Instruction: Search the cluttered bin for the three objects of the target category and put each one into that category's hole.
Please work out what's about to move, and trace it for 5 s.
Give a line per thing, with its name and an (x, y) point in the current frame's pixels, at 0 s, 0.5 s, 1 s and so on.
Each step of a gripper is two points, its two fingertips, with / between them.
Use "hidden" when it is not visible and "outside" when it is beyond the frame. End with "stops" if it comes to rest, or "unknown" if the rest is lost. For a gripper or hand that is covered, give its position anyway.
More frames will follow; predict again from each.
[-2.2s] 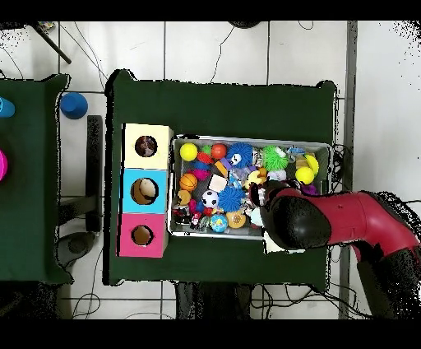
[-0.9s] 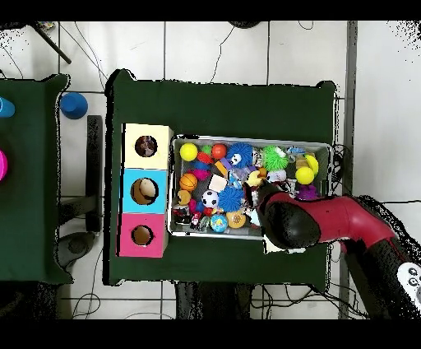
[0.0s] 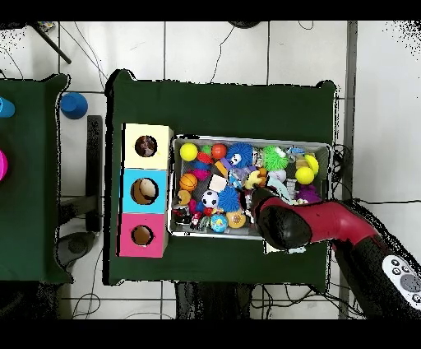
gripper: (243, 187)/(255, 184) (250, 182)/(262, 179) (252, 173)/(265, 170) (237, 172)/(250, 169) (229, 167)/(243, 164) (237, 152)/(252, 150) (250, 141)/(265, 138) (259, 140)/(274, 138) (256, 145)/(270, 144) (249, 150)/(262, 149) (246, 158)/(258, 157)

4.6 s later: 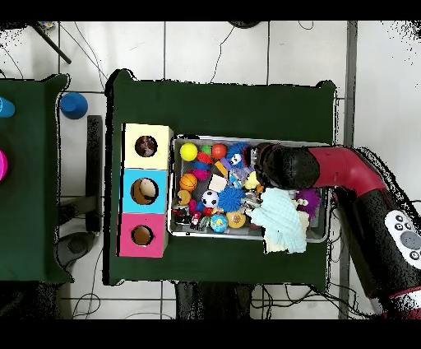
gripper: (248, 151)/(261, 150) (245, 159)/(258, 158) (252, 160)/(264, 158) (265, 150)/(278, 148) (263, 150)/(275, 148) (250, 156)/(262, 154) (245, 161)/(256, 158) (247, 159)/(258, 157) stops

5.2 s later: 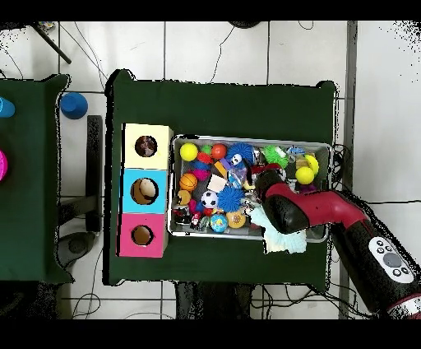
pale blue cloth: (280, 217) (280, 217) (280, 217) (280, 217) (280, 217) (280, 217) (279, 217) (277, 217) (277, 217) (274, 217) (272, 217)
shiny metal container: (259, 158) (259, 158) (259, 159) (263, 163) (269, 171) (276, 178) (284, 184) (301, 199) (301, 203) stops
gripper: (248, 157)/(260, 154) (253, 156)/(256, 155) (253, 155)/(255, 155) (258, 161)/(261, 160) (265, 172)/(268, 172) (271, 181)/(274, 180) (282, 188)/(285, 188) (297, 203)/(300, 202) (300, 209)/(300, 209) (294, 214)/(297, 213) (288, 217)/(301, 215)

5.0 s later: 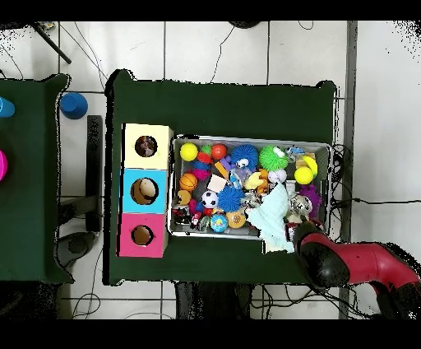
gripper: (288, 217)/(301, 215) (286, 217)/(299, 215) (280, 217)/(293, 216) (273, 205)/(286, 203) (264, 185)/(278, 183) (260, 185)/(273, 182) (260, 187)/(272, 184) (253, 189)/(265, 186) (245, 189)/(256, 185) (240, 185)/(251, 181) (234, 182)/(245, 179)

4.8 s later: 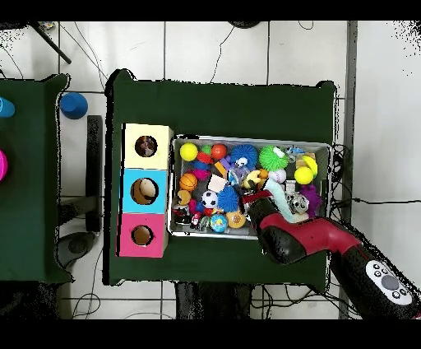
blue spiky ball: (228, 198) (227, 198) (224, 198) (222, 197) (220, 195) (220, 193) (221, 191) (222, 191) (226, 192) (227, 193) (230, 197)
pale wooden cube: (217, 183) (214, 181) (210, 181) (206, 180) (202, 178) (201, 178) (202, 178) (203, 179) (209, 178) stops
blue toy in clear packet: (237, 174) (235, 174) (231, 173) (226, 171) (221, 167) (221, 164) (223, 163) stops
gripper: (237, 184)/(248, 180) (233, 183)/(244, 179) (228, 181)/(239, 178) (222, 179)/(232, 176) (215, 179)/(226, 175) (212, 179)/(223, 175) (213, 181)/(225, 178) (214, 182)/(226, 180) (221, 188)/(232, 186) (226, 190)/(237, 188) (236, 195)/(236, 195)

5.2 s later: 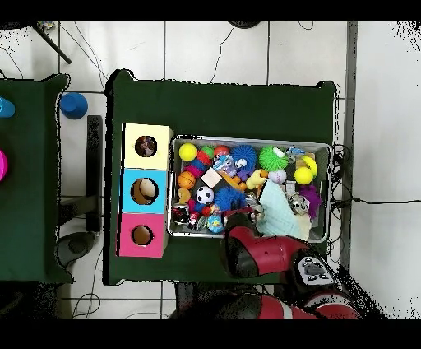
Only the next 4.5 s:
pale blue cloth: (282, 216) (290, 217) (296, 217) stops
blue spiky ball: (231, 200) (247, 210) (257, 226) (251, 225) (245, 223) stops
shiny metal container: (255, 213) (271, 221) (282, 227) (280, 227) (279, 227) (277, 227) (273, 226) stops
gripper: (238, 201)/(238, 201) (255, 214)/(255, 214) (267, 233)/(267, 233) (260, 232)/(267, 230) (251, 231)/(263, 228) (251, 232)/(262, 229) (245, 242)/(257, 239) (236, 250)/(248, 247) (219, 245)/(231, 241) (210, 235)/(222, 234)

